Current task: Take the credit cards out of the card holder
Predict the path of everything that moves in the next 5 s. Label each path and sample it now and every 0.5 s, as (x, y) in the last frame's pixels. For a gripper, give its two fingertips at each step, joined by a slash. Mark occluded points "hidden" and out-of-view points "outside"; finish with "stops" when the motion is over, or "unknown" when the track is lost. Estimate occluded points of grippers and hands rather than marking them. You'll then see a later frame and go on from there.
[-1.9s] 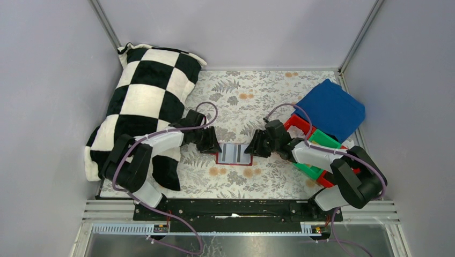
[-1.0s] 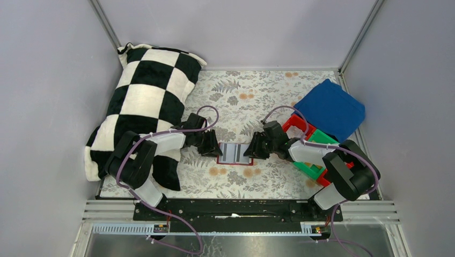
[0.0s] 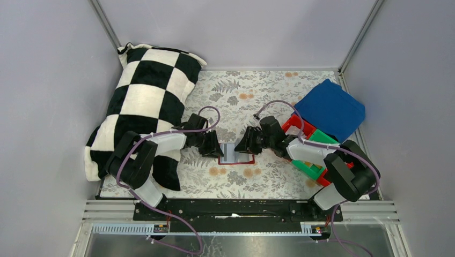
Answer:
gold credit card: hidden hidden (231, 152) (232, 152) (232, 152) (232, 152) (233, 152) (235, 152) (240, 152) (247, 153) (249, 149)
robot's left gripper: (219, 157)/(223, 155) (217, 153)/(222, 152) (214, 150)/(220, 148) (224, 152)/(228, 151) (224, 153)/(227, 152) (224, 153)/(227, 152) (225, 152)/(225, 152) (226, 152)/(226, 152) (226, 152)/(226, 152) (225, 151)/(225, 151) (222, 147)/(223, 147)
robot's right gripper: (234, 149)/(239, 150) (232, 150)/(236, 150) (227, 147)/(234, 149) (237, 148)/(240, 149) (236, 150)/(239, 151) (235, 152)/(237, 153) (237, 152)/(237, 152) (241, 152)/(241, 152) (245, 152)/(245, 152) (251, 153)/(251, 153) (253, 148)/(253, 148)

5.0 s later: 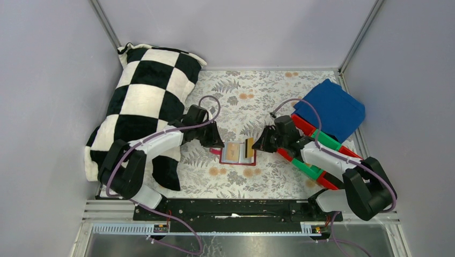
gold credit card: (250, 148) (242, 138) (236, 133) (233, 133) (233, 133) (251, 125) hidden (318, 152) (317, 154) stops
robot's left gripper: (223, 146)/(224, 146) (225, 141)/(230, 139) (229, 137)/(232, 135) (231, 132)/(231, 132) (231, 133)/(231, 133) (226, 132)/(229, 130) (210, 124)/(217, 123) (209, 127)/(215, 126) (208, 128)/(215, 127) (207, 131)/(214, 130) (207, 136)/(214, 136)
robot's right gripper: (253, 146)/(253, 146) (247, 137)/(247, 137) (240, 132)/(240, 132) (238, 134)/(238, 134) (235, 134)/(236, 135) (240, 133)/(240, 133) (304, 127)/(304, 127) (326, 147)/(326, 147) (321, 151)/(321, 151) (316, 148)/(321, 150) (296, 125)/(305, 129)

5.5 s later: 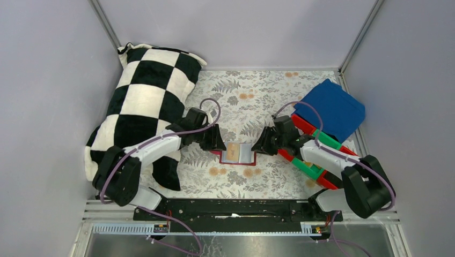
gold credit card: (232, 152) (232, 152) (232, 152) (232, 151) (231, 151) (231, 151) (233, 151) (235, 150) hidden hidden (245, 152)
robot's left gripper: (221, 150)/(226, 149) (224, 153)/(229, 152) (224, 153)/(228, 152) (224, 153)/(228, 152) (225, 149)/(231, 148) (226, 151)/(231, 150) (231, 148)/(236, 147) (236, 151)/(241, 150) stops

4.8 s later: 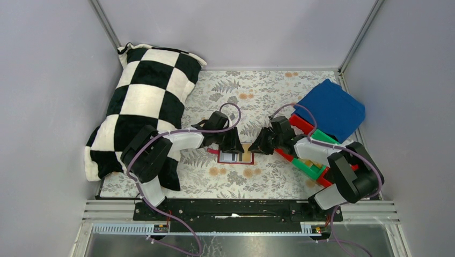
gold credit card: (245, 152) (245, 152) (245, 152) (245, 152) (245, 152) (245, 152) (244, 152) (240, 151) (237, 151) stops
robot's left gripper: (239, 153)/(244, 152) (238, 152)/(243, 151) (238, 153)/(242, 152) (238, 153)/(241, 153) (238, 153)/(241, 152) (238, 153)/(241, 153) (239, 153)/(239, 153) (235, 152)/(235, 152) (231, 151)/(231, 151) stops

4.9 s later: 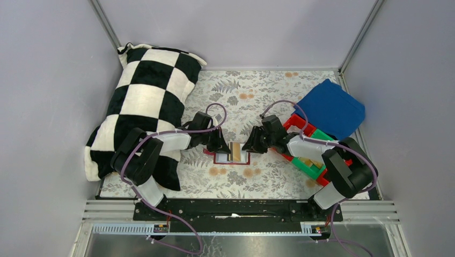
gold credit card: (235, 151) (236, 152) (236, 152) (235, 152) (235, 152) (234, 152) (233, 152) (232, 152) (233, 152) (230, 151) (224, 144)
robot's left gripper: (231, 152)/(231, 152) (232, 153)/(232, 153) (231, 153)/(232, 153) (231, 155)/(231, 154) (230, 154)/(230, 154) (229, 153)/(229, 153) (228, 153)/(228, 153) (227, 153)/(230, 151) (228, 154)/(231, 152) (227, 153)/(227, 153) (218, 148)/(218, 148)

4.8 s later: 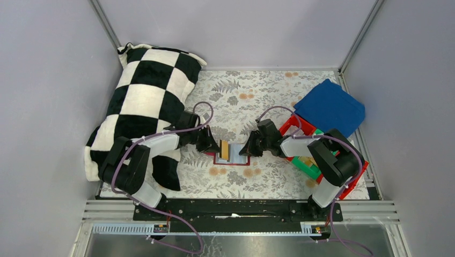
gold credit card: (224, 150) (225, 135) (229, 132) (233, 129) (237, 128) hidden (318, 152) (316, 155) (316, 155) (316, 155) hidden
robot's left gripper: (221, 151)/(221, 151) (222, 137)/(222, 137) (229, 132)/(229, 132) (230, 131)/(230, 131) (223, 132)/(229, 131) (218, 133)/(225, 131) (218, 135)/(225, 134) (217, 139)/(225, 137) (214, 143)/(223, 142) (211, 144)/(220, 143) (219, 149)/(227, 147)
robot's right gripper: (240, 153)/(240, 153) (236, 141)/(249, 143) (234, 132)/(242, 134) (234, 131)/(235, 131) (255, 120)/(255, 120) (316, 140)/(316, 140) (324, 150)/(324, 150) (316, 147)/(329, 152) (280, 125)/(295, 129) (233, 149)/(237, 149) (237, 154)/(237, 154)

